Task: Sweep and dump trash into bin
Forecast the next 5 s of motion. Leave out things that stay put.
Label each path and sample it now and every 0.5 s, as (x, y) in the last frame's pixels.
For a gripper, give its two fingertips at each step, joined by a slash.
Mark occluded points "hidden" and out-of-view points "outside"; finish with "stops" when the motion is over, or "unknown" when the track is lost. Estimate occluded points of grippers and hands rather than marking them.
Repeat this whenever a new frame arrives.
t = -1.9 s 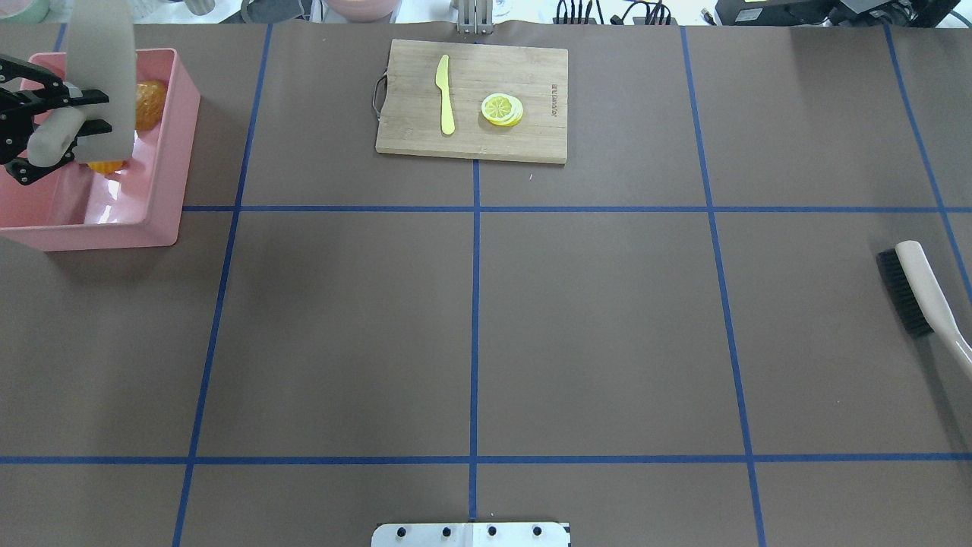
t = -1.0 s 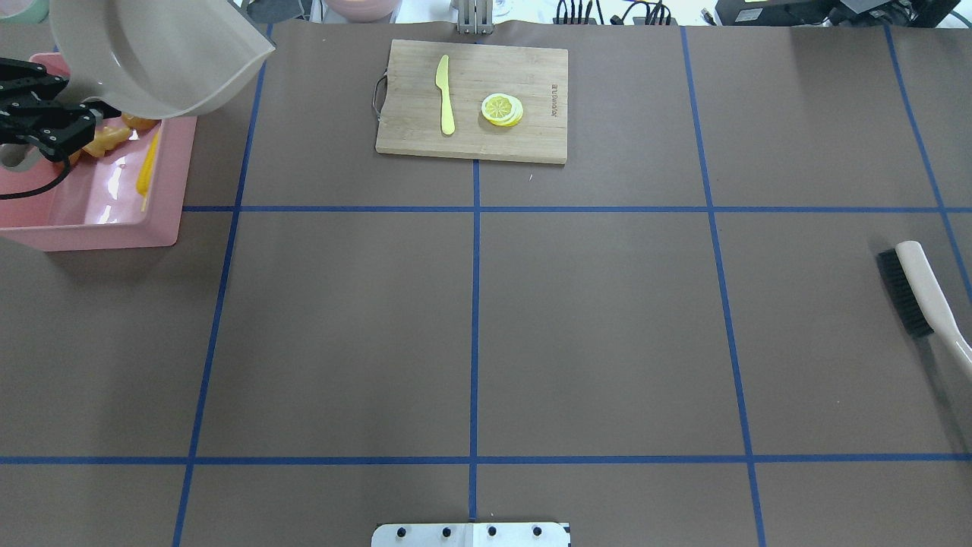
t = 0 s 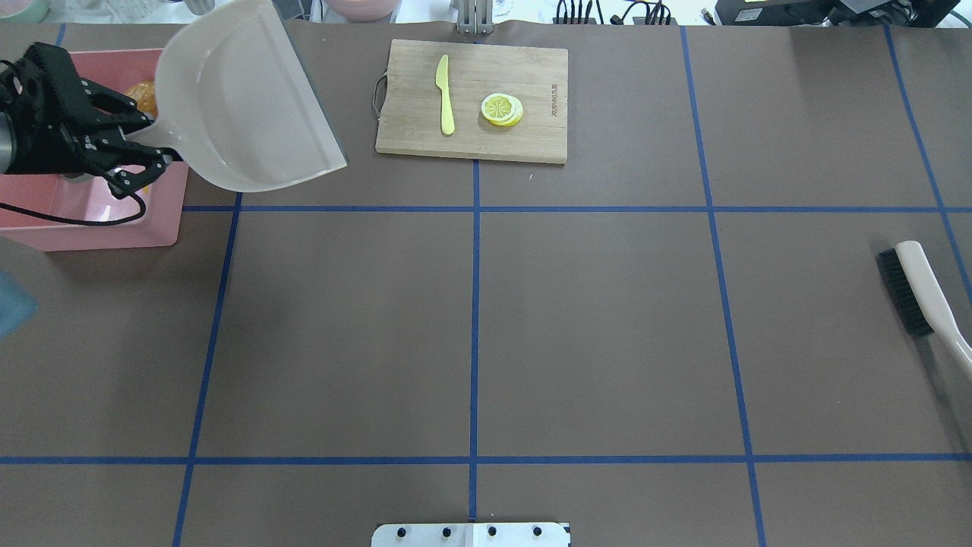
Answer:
white dustpan: (225, 106) (314, 230) (329, 291) (340, 318) (347, 303) (350, 278) (360, 281) (369, 289) (370, 292) stops
robot's left gripper: (209, 158)/(217, 180) (277, 236)/(278, 258) (290, 289)/(288, 310) (304, 313)/(299, 334) (304, 275)/(300, 295) (312, 266)/(308, 286) (328, 272)/(324, 292) (336, 282)/(332, 301) (336, 285)/(333, 304) (337, 281)/(332, 307) (318, 245)/(309, 302)

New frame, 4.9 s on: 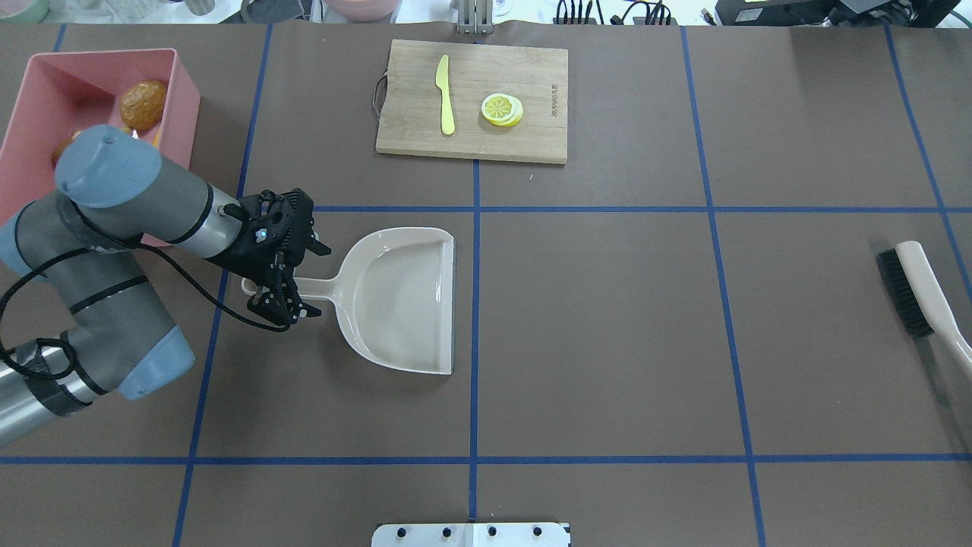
robot's left gripper: (326, 253)/(316, 309) (268, 171)/(271, 230) (134, 116)/(162, 171) outside outside outside outside outside outside stops

